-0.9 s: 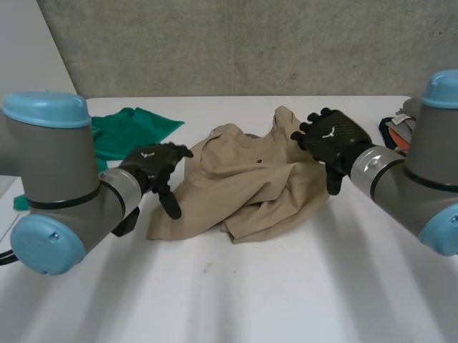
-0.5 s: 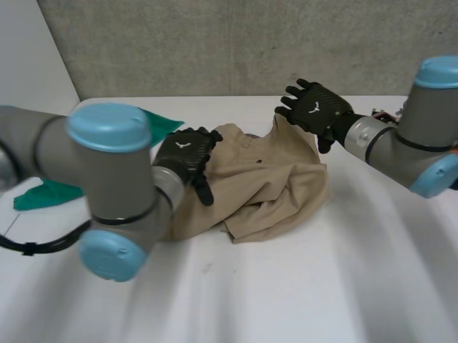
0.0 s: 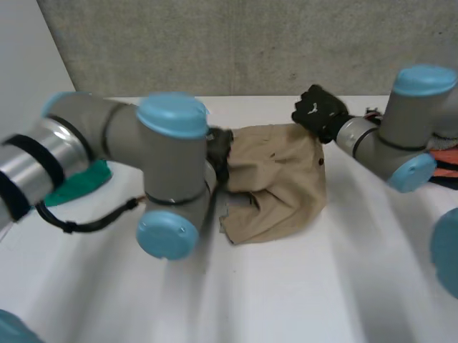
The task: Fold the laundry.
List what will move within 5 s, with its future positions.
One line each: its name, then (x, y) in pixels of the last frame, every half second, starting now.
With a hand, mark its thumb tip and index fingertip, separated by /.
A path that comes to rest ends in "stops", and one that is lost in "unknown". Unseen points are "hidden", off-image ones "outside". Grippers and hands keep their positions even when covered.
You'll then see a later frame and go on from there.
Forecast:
khaki shorts: (249, 182) (276, 211) (263, 203) (250, 195) (226, 175) (200, 153) (195, 146) (220, 164) (240, 180) (242, 187) (243, 194)
left black robot hand: (220, 180)/(230, 143) (187, 138)/(199, 120) (179, 169)/(196, 136) (171, 201)/(192, 152) (166, 157)/(188, 116) (160, 95)/(182, 68) (160, 75)/(181, 57) (168, 121)/(186, 102) (174, 163)/(190, 141) (177, 190)/(190, 159) (180, 218)/(190, 176)
right black robot hand: (315, 136)/(295, 119) (356, 188)/(332, 159) (363, 205)/(331, 168) (370, 223)/(329, 177) (368, 188)/(335, 143) (363, 141)/(342, 98) (350, 115)/(336, 78) (325, 122)/(311, 93) (305, 137)/(290, 114) (308, 184)/(290, 153) (311, 231)/(289, 191)

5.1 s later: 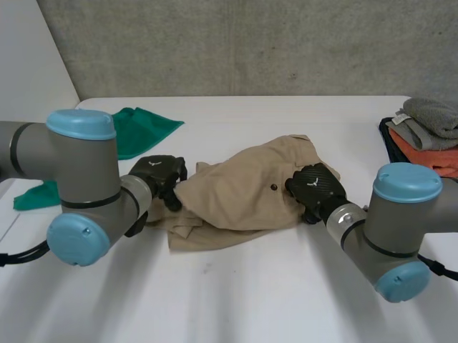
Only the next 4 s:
khaki shorts: (243, 194) (223, 107) (224, 157) (223, 166) (222, 175) (222, 171) (219, 170) (213, 181) (207, 176)
left black robot hand: (176, 207)/(183, 181) (132, 50)/(145, 32) (148, 68)/(157, 43) (145, 155)/(156, 131) (141, 243)/(154, 219) (148, 234)/(161, 212) (149, 200)/(162, 182) (140, 168)/(153, 152) (135, 132)/(149, 117)
right black robot hand: (306, 219)/(290, 191) (376, 49)/(369, 25) (326, 70)/(321, 49) (324, 150)/(313, 126) (323, 230)/(305, 204) (314, 217)/(297, 192) (308, 207)/(292, 178) (310, 238)/(289, 194) (286, 250)/(269, 214)

